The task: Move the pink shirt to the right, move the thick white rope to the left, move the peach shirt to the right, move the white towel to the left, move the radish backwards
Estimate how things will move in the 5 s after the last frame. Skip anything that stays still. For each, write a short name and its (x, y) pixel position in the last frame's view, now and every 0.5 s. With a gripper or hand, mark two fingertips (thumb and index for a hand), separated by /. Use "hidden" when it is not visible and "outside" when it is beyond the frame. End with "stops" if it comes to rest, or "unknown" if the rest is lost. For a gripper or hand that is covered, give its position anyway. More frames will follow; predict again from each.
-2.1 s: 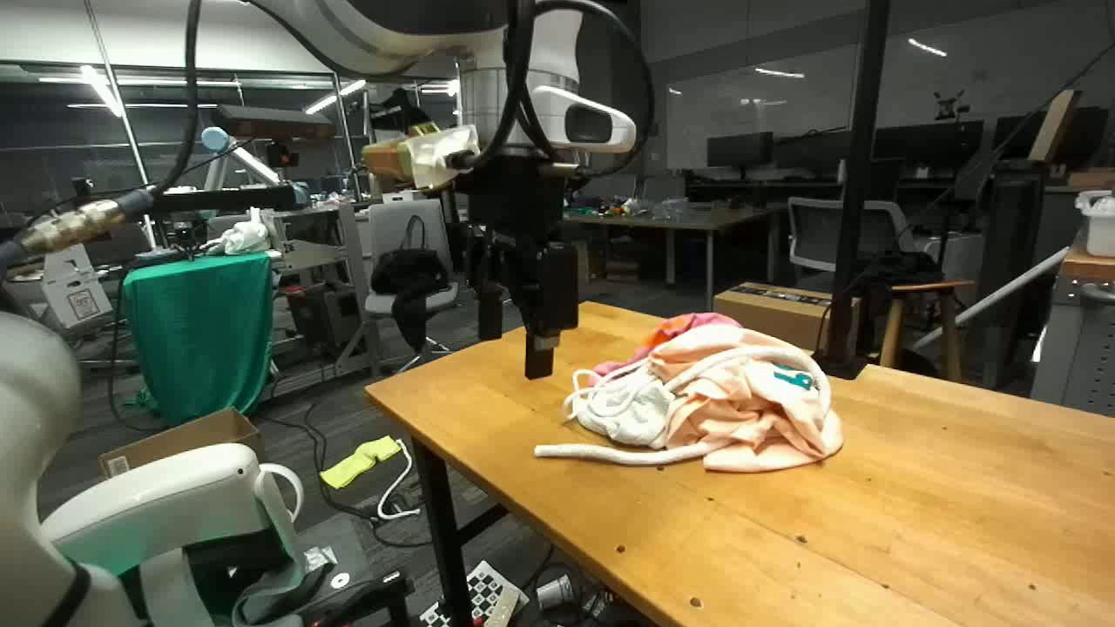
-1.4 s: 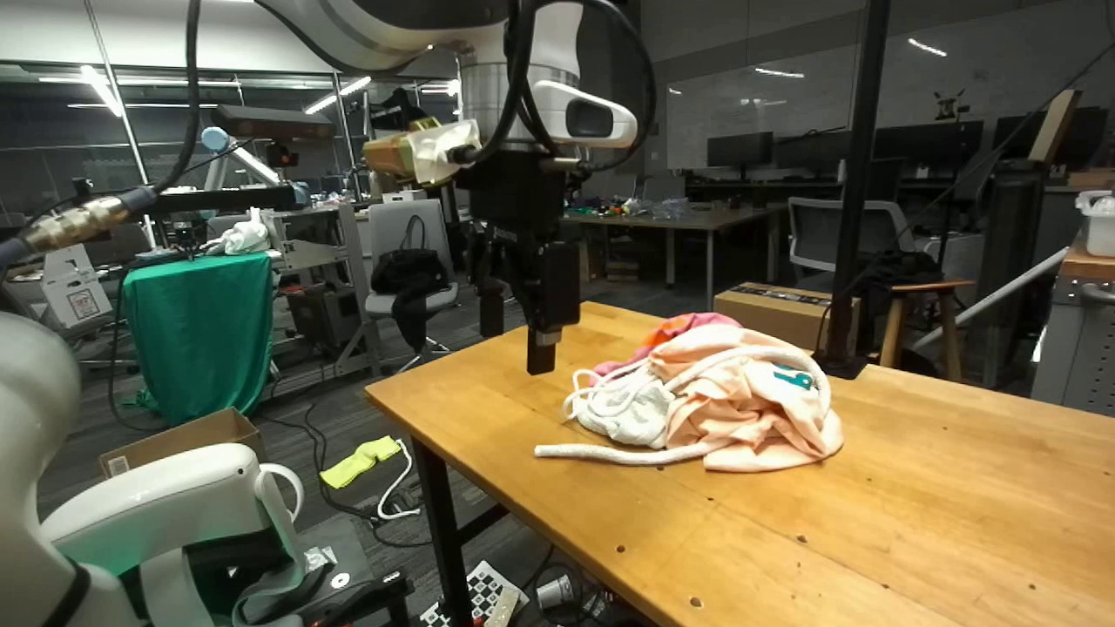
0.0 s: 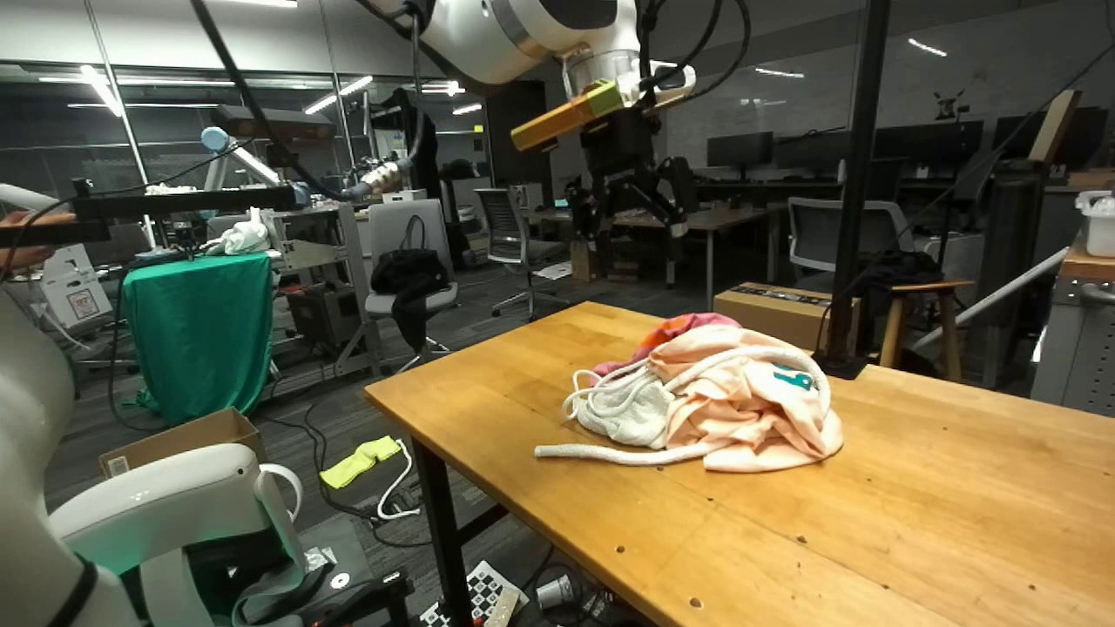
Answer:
pink shirt: (679, 350) (679, 350) (679, 350) (679, 350) (679, 351) (679, 352) (681, 340) (683, 323) (700, 301) (755, 267) (811, 233)
human hand: (52, 214)/(73, 221) (82, 249)/(96, 260) (108, 272)/(129, 270) (121, 296)/(142, 295) outside outside outside outside outside outside outside
gripper: (677, 260)/(613, 270) (696, 257)/(638, 265) (695, 286)/(641, 291) (697, 318)/(645, 319) (717, 338)/(664, 339) (712, 343)/(681, 344) (699, 342)/(695, 342) (707, 326)/(703, 327) (715, 254)/(712, 255) (731, 193)/(727, 195) (812, 165)/(807, 166)

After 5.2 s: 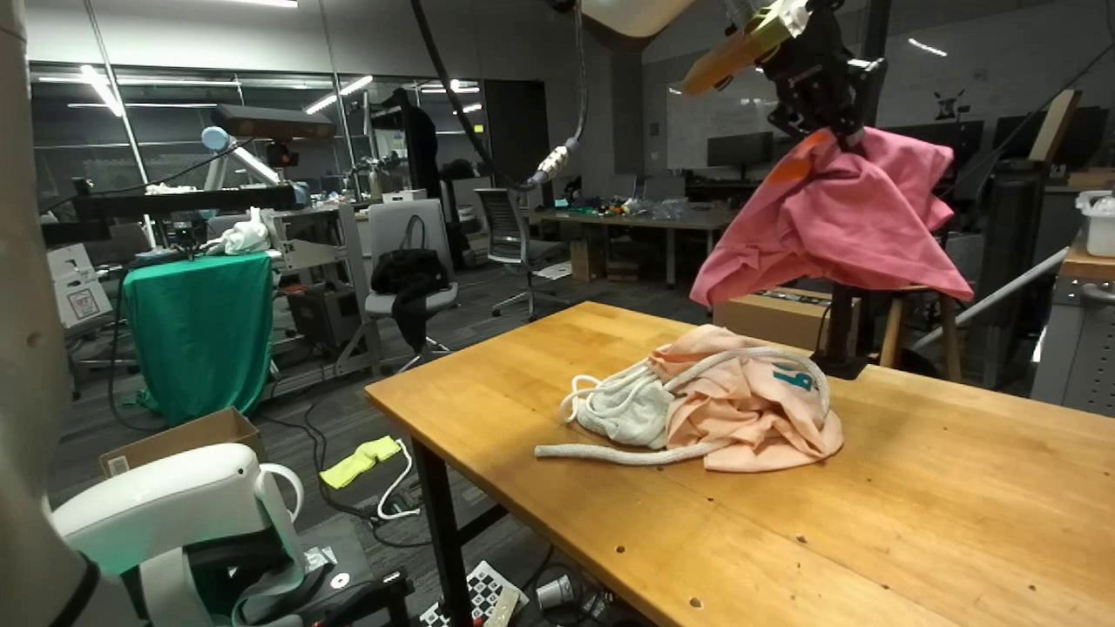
pink shirt: (833, 219) (911, 286) (990, 353) (1048, 438) (1008, 550) (990, 578) stops
gripper: (863, 165)/(858, 166) (1023, 210)/(1015, 211) outside outside outside (1080, 315)/(997, 312) (858, 294)/(808, 292) (785, 315)/(743, 307) (773, 341)/(732, 328) (784, 352)/(741, 339) (807, 365)/(761, 351)

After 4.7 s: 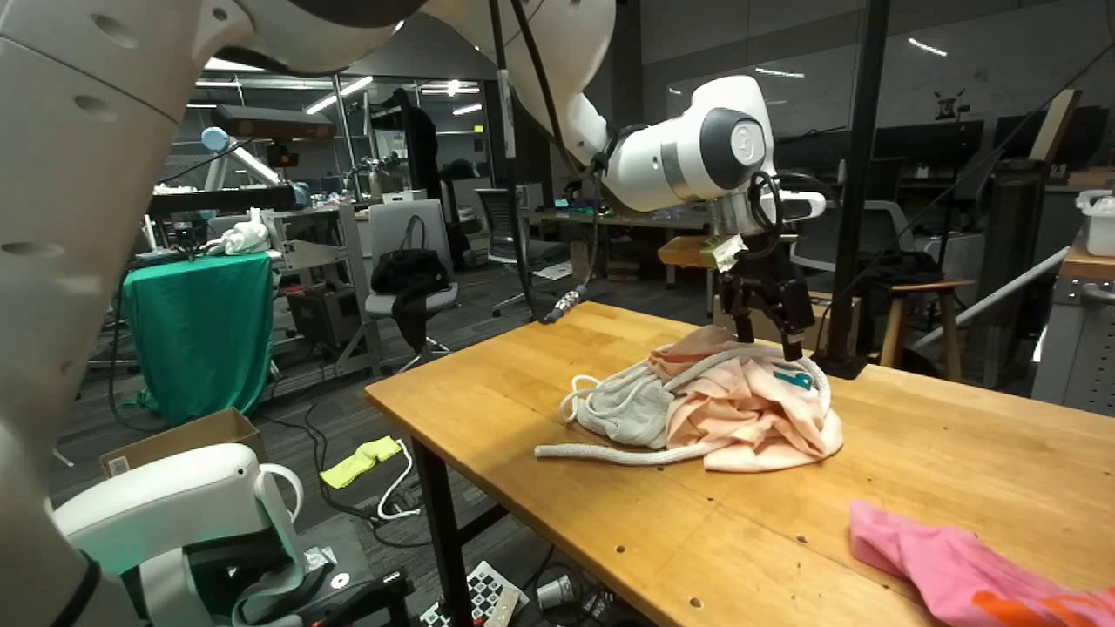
peach shirt: (747, 401) (747, 401) (747, 401) (747, 401) (749, 404) (753, 403) (764, 392) (781, 348) (781, 287) (757, 240) (709, 236)
thick white rope: (706, 411) (706, 411) (706, 411) (706, 411) (707, 413) (712, 408) (731, 390) (767, 340) (778, 284) (755, 242) (707, 233)
human hand: outside outside outside outside outside outside outside outside outside (68, 119)/(88, 128) (114, 135)/(134, 142)
gripper: (795, 360)/(750, 346) (815, 367)/(768, 353) (822, 374)/(774, 361) (824, 380)/(777, 367) (815, 384)/(792, 379) (812, 378)/(807, 378) (825, 329)/(820, 329) (824, 233)/(818, 235) (805, 161)/(800, 163) (773, 115)/(769, 117) (711, 125)/(707, 127)

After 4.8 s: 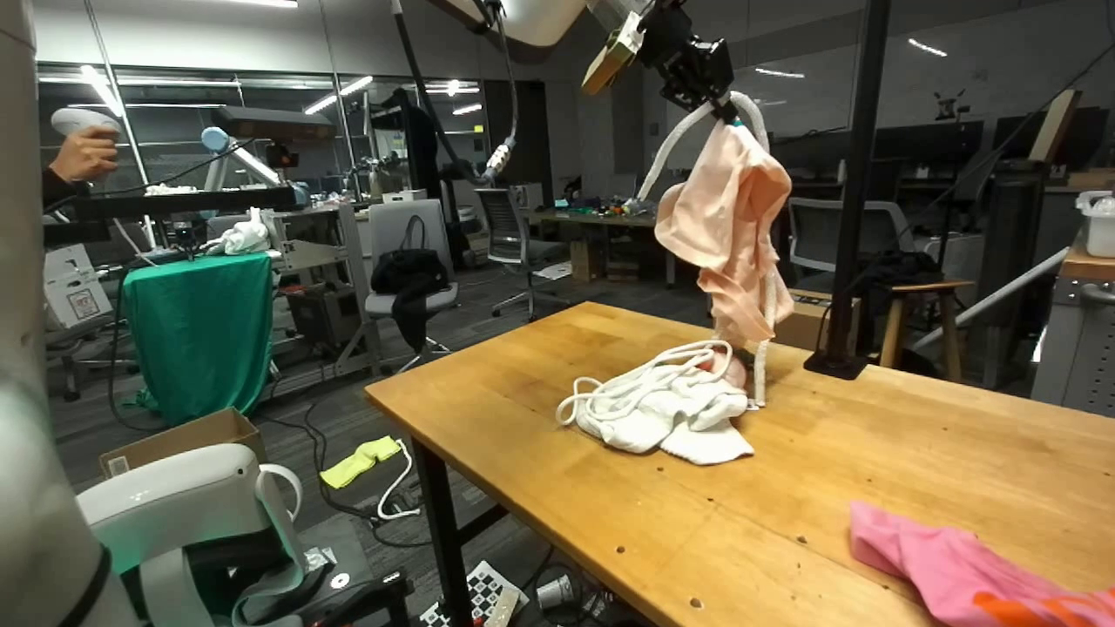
peach shirt: (728, 226) (681, 251) (642, 272) (612, 297) (603, 321) stops
thick white rope: (723, 228) (684, 241) (647, 251) (615, 270) (598, 298) (593, 307) (587, 315) stops
human hand: (98, 127)/(118, 136) (138, 147)/(158, 151) (145, 187)/(162, 192) (148, 214)/(164, 221) outside outside outside (148, 232)/(164, 237) outside (124, 263)/(138, 265) (130, 262)/(145, 263)
gripper: (735, 116)/(731, 118) (677, 142)/(674, 143) (626, 173)/(623, 175) (599, 217)/(596, 218) (575, 279)/(572, 280) (553, 311)/(550, 312) (536, 309)/(534, 309) (562, 303)/(553, 304) (570, 268)/(547, 272) (587, 259)/(562, 263) (605, 290)/(578, 292)

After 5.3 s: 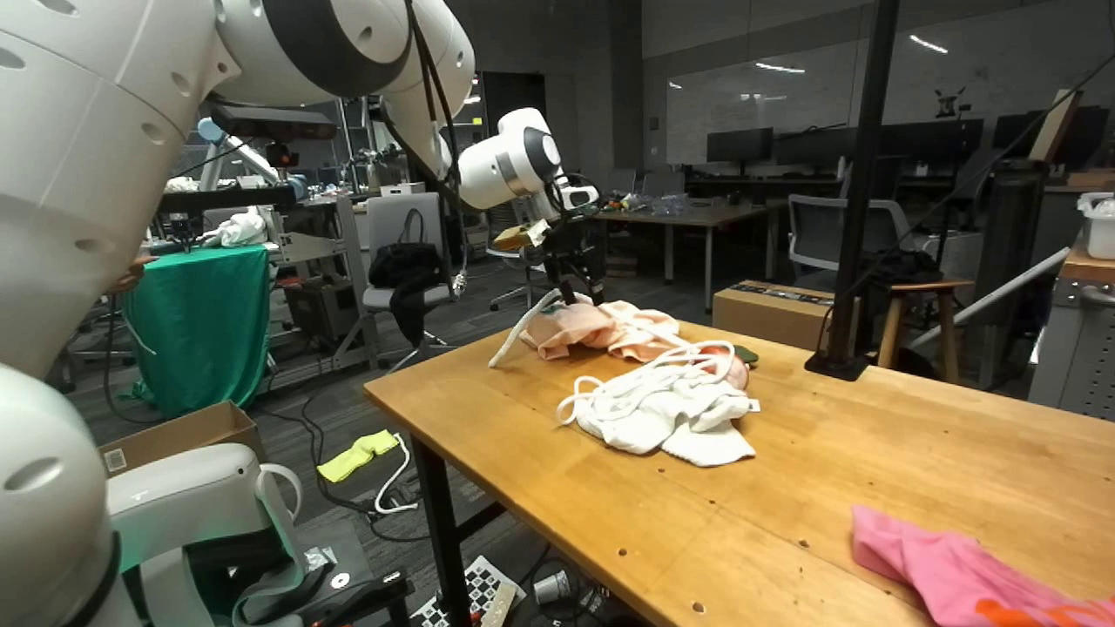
peach shirt: (601, 329) (601, 329) (601, 333) (602, 334) (607, 323) (612, 309) (618, 295) (608, 251) (596, 211) (681, 224) (782, 244)
thick white rope: (587, 320) (585, 323) (580, 334) (579, 336) (587, 327) (597, 316) (607, 305) (614, 310) (616, 332) stops
human hand: (136, 261)/(152, 261) (142, 283)/(163, 282) (136, 291)/(152, 287) outside outside outside outside (49, 148)/(63, 155) (27, 125)/(47, 133) outside outside
gripper: (601, 303)/(573, 303) (590, 320)/(562, 317) (598, 344)/(568, 340) (594, 351)/(579, 348) (586, 350)/(584, 350) (593, 320)/(592, 320) (608, 241)/(606, 241) (591, 169)/(590, 170) (583, 138)/(581, 138) (641, 134)/(640, 134) (747, 128)/(745, 129)

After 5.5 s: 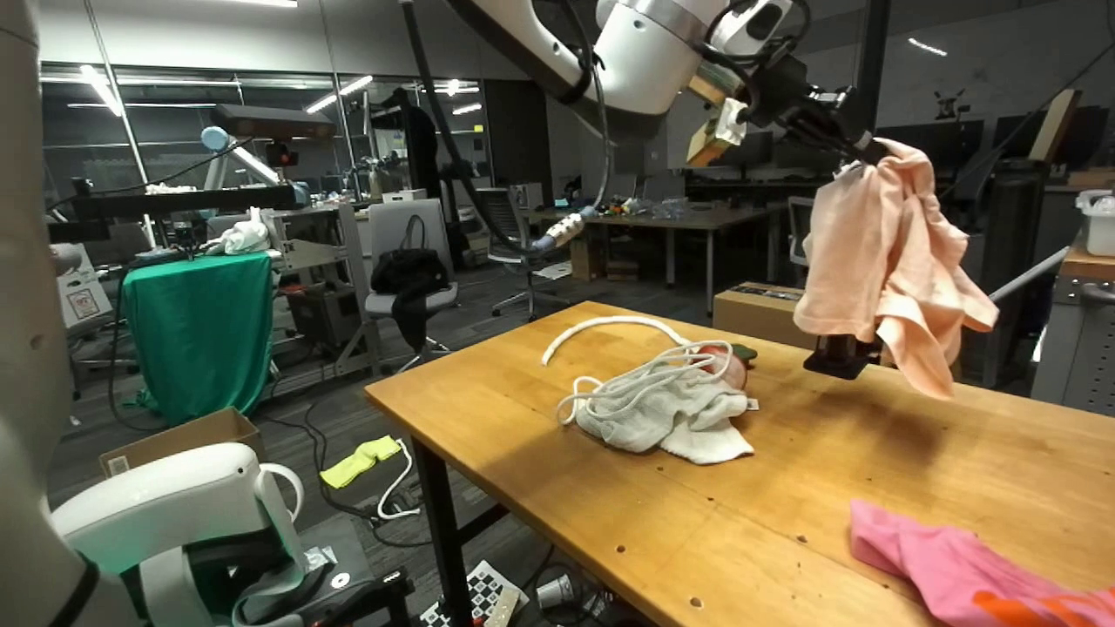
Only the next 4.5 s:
peach shirt: (889, 266) (992, 310) (1039, 360) (1039, 409) (1036, 415) (1033, 420) stops
gripper: (882, 157)/(880, 158) (996, 198)/(993, 198) (1075, 219)/(1071, 219) (1101, 238)/(1075, 240) (1002, 250)/(950, 262) (858, 282)/(811, 297) (772, 314)/(725, 324) (710, 352)/(664, 350) (679, 393)/(628, 384) (682, 410)/(623, 403)

